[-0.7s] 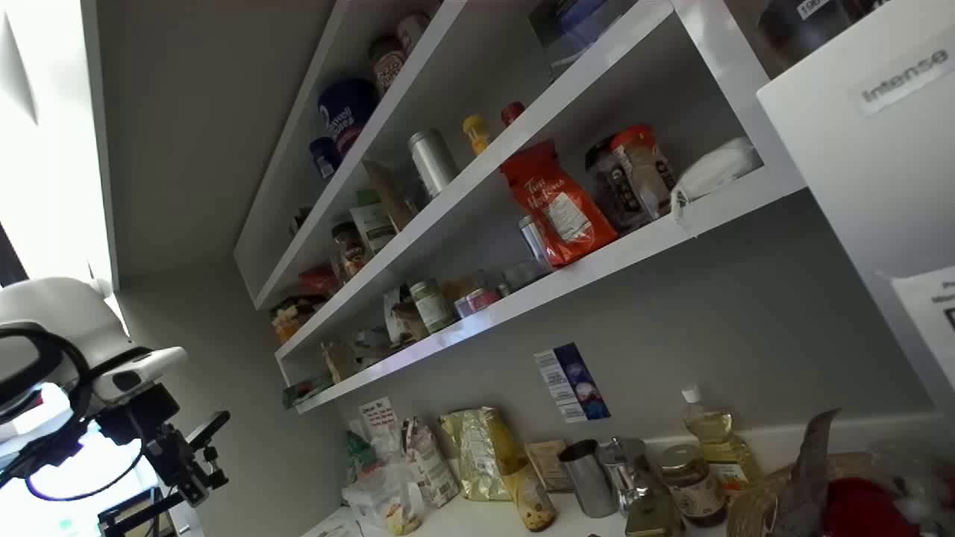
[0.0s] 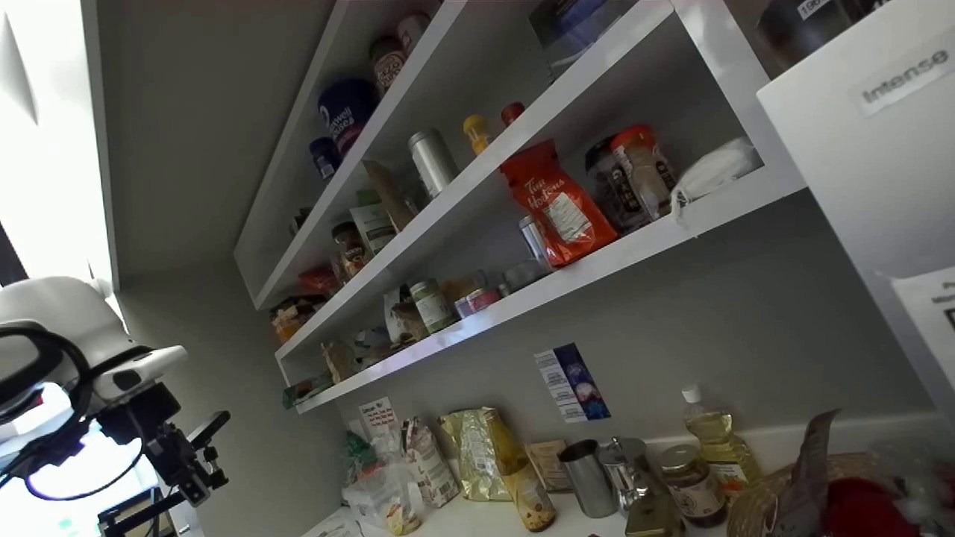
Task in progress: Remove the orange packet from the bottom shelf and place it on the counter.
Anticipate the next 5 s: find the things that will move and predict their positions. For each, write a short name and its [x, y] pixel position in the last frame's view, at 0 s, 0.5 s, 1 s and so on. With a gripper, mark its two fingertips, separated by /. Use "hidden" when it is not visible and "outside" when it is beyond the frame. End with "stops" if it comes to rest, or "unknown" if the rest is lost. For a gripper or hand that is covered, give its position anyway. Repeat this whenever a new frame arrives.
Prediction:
orange coffee packet: [558, 206] [558, 206] [558, 206] [558, 206] [558, 206] [558, 206] [558, 206] [558, 206] [558, 206] [549, 203] [537, 198]
gripper: [205, 500]/[207, 485] [243, 450]/[255, 442] [299, 364]/[314, 368] [400, 264]/[399, 289] [488, 208]/[473, 244] [526, 198]/[506, 233] [554, 198]/[532, 232] [558, 212]/[536, 243] [563, 221]/[550, 239] [561, 224]/[561, 225] [536, 217]/[535, 218]

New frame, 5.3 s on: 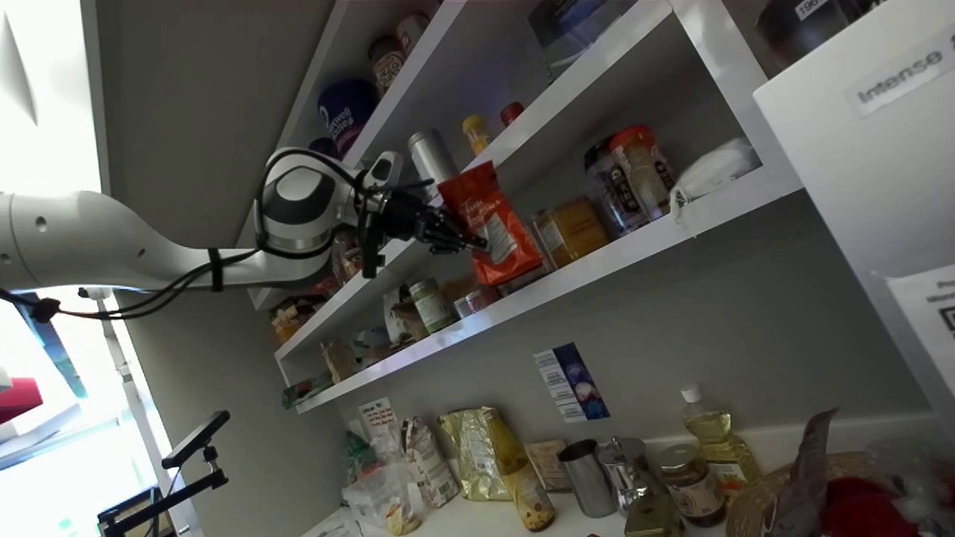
orange coffee packet: [489, 227] [425, 327] [351, 428] [336, 496] [342, 522] [353, 526] [362, 530] stops
gripper: [491, 249]/[491, 249] [423, 347]/[423, 348] [344, 447]/[343, 447] outside outside outside outside outside outside outside outside

